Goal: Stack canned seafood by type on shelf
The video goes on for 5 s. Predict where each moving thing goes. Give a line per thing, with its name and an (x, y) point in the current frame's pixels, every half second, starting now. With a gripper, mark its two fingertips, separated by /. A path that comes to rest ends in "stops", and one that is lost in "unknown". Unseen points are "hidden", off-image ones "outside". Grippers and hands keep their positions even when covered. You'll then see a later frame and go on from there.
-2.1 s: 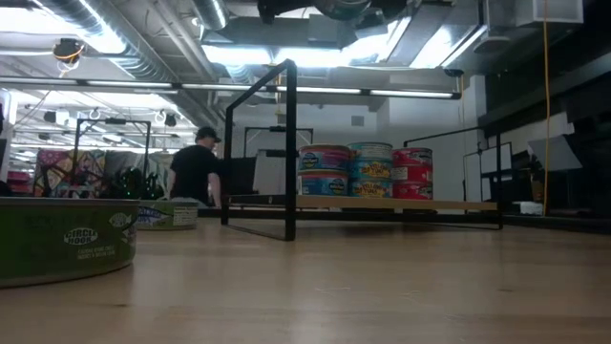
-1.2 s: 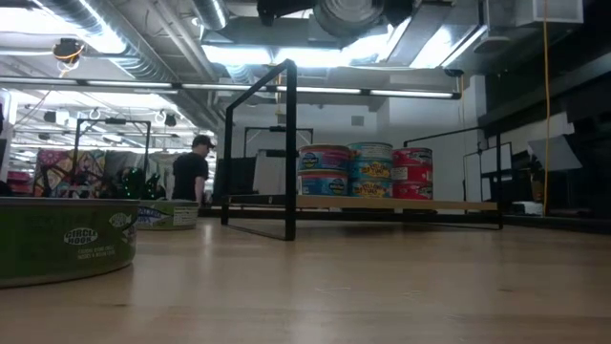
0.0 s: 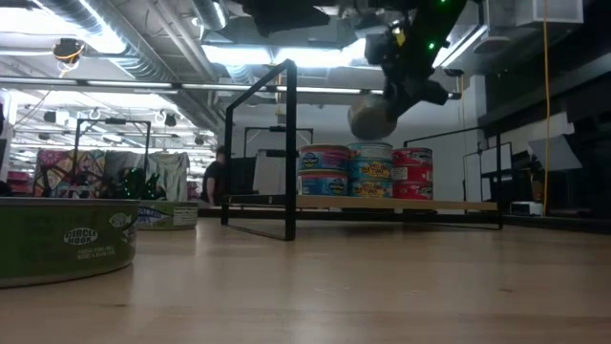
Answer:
light blue tuna can: (372, 118) (365, 121) (367, 128) (365, 129) (364, 130) (368, 134) stops
robot's left gripper: (329, 19)/(335, 1) (328, 21)/(334, 3) (328, 22)/(334, 3) (328, 22)/(334, 4) (328, 22)/(334, 4) (328, 22)/(334, 4) (328, 21)/(334, 2) (309, 4)/outside outside (130, 102)/(121, 58) (70, 171)/(74, 140)
robot's right gripper: (389, 118)/(384, 109) (381, 123)/(376, 114) (382, 131)/(377, 122) (380, 133)/(375, 123) (382, 136)/(374, 123) (394, 142)/(384, 130) (399, 136)/(388, 125) (429, 115)/(421, 110) (451, 75)/(438, 77) outside outside

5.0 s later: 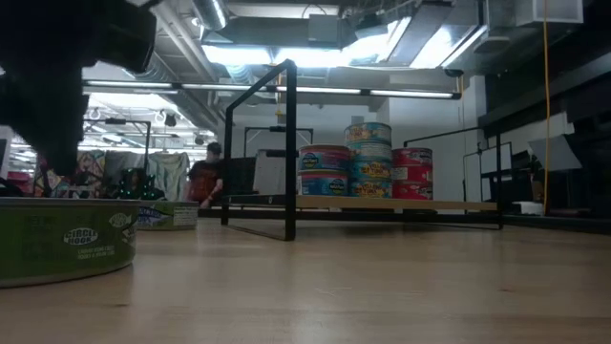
green tuna can with barcode: (52, 242) (52, 242) (64, 244) (133, 239) (222, 201) (270, 166) (280, 147) (291, 132) (305, 115) (309, 111) (315, 118)
robot's left gripper: (70, 171)/(74, 140) (37, 225)/(43, 197) (45, 223)/(49, 209) (119, 209)/(119, 209) (197, 191)/(197, 191) (232, 170)/(232, 170) (245, 152)/(245, 152) (250, 146)/(250, 146) (266, 128)/(266, 128) (267, 127)/(269, 125) (261, 141)/(275, 109)
robot's right gripper: outside (413, 38)/(375, 35) (388, 101)/(351, 85) (352, 170)/(316, 136) (330, 167)/(299, 129) (344, 168)/(312, 121) (353, 158)/(324, 107) (372, 154)/(339, 99) (365, 152)/(336, 99) (360, 141)/(339, 105) (357, 141)/(340, 108)

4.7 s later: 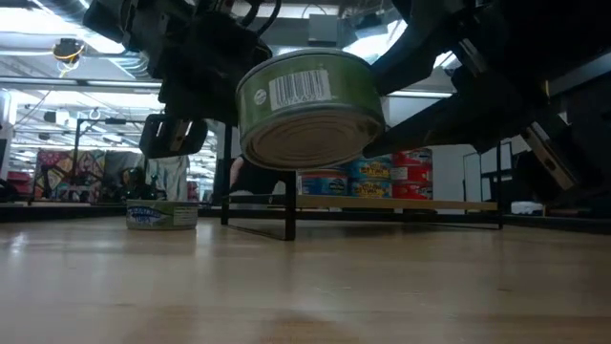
green tuna can with barcode: (310, 109) (325, 128) (357, 154) (355, 161) (330, 171) (324, 178) (318, 178) stops
robot's left gripper: (266, 129)/(271, 120) (257, 142)/(271, 103) (254, 141)/(266, 103) (255, 140)/(267, 102) (256, 140)/(266, 102) (256, 139)/(267, 100) (258, 125)/(268, 85) (245, 115)/(253, 72) (148, 146)/(150, 128) (162, 159)/(158, 160) (162, 184)/(157, 188)
robot's right gripper: (358, 139)/(341, 108) (363, 153)/(347, 122) (400, 168)/(384, 140) (385, 171)/(373, 148) (357, 186)/(347, 168) (353, 199)/(339, 173) (340, 184)/(325, 156) (349, 175)/(332, 150) (372, 149)/(351, 127) (386, 140)/(352, 119) (352, 109)/(323, 93)

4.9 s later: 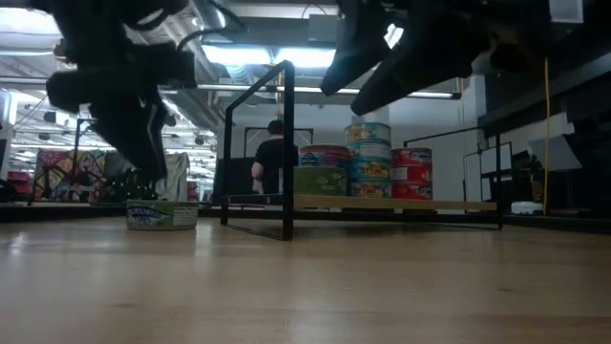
green albacore tuna can: (162, 215) (162, 215) (169, 215) (165, 215) (154, 215) (147, 214) (145, 209) (152, 207) (157, 204) (157, 204) (162, 197)
robot's left gripper: (165, 176)/(159, 178) (148, 201)/(143, 207) (152, 207)/(148, 214) (153, 209)/(152, 210) (156, 206)/(156, 206) (149, 195)/(149, 195) (147, 185)/(147, 185) (159, 176)/(159, 176) (164, 170)/(164, 170) (164, 170)/(164, 170) (175, 154)/(175, 154)
robot's right gripper: (354, 112)/(325, 95) (352, 110)/(323, 93) (351, 109)/(322, 92) (351, 109)/(322, 92) (366, 106)/(328, 93) (344, 103)/(308, 90) (260, 121)/(240, 99) (215, 180)/(210, 141) (196, 200)/(200, 155) (193, 197)/(198, 153) (200, 194)/(205, 150)

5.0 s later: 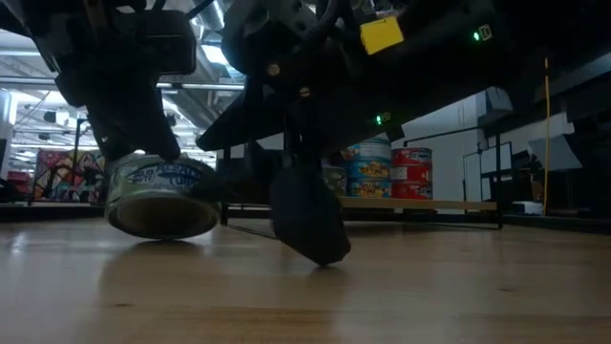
green albacore tuna can: (162, 197) (163, 196) (163, 195) (163, 195) (166, 193) (170, 191) (173, 189) (193, 151) (315, 48) (334, 74) (353, 100)
robot's left gripper: (175, 154)/(175, 154) (177, 150)/(177, 150) (178, 148)/(178, 148) (178, 148)/(178, 148) (179, 148)/(179, 148) (188, 134)/(188, 134) (187, 142)/(188, 126) (155, 99)/(148, 62) (155, 98)/(151, 60) (160, 99)/(156, 63) (169, 102)/(164, 68)
robot's right gripper: (200, 194)/(205, 150) (199, 197)/(203, 152) (195, 195)/(199, 147) (198, 194)/(202, 149) (197, 201)/(199, 156) (199, 203)/(204, 162) (199, 197)/(201, 168) (221, 150)/(219, 118) (346, 45)/(331, 14) (434, 65)/(417, 42) (385, 110)/(376, 91)

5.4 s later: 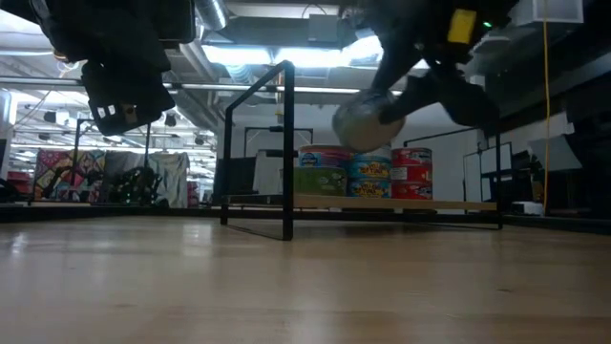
green albacore tuna can: (368, 121) (373, 116) (362, 119) (343, 128) (323, 137) (318, 139) (318, 139) (314, 142) (311, 142) stops
robot's left gripper: (170, 102)/(164, 68) (177, 105)/(173, 74) (177, 107)/(173, 76) (180, 110)/(176, 80) (179, 113)/(174, 84) (179, 113)/(175, 84) (189, 97)/(185, 65) (209, 72)/(205, 37) stops
robot's right gripper: (380, 118)/(371, 100) (427, 132)/(419, 115) (360, 115)/(354, 96) (343, 135)/(336, 117) (334, 140)/(327, 123) (333, 145)/(323, 122) (333, 146)/(322, 122) (332, 146)/(323, 124) (330, 145)/(324, 126) (329, 144)/(323, 126) (331, 144)/(328, 126)

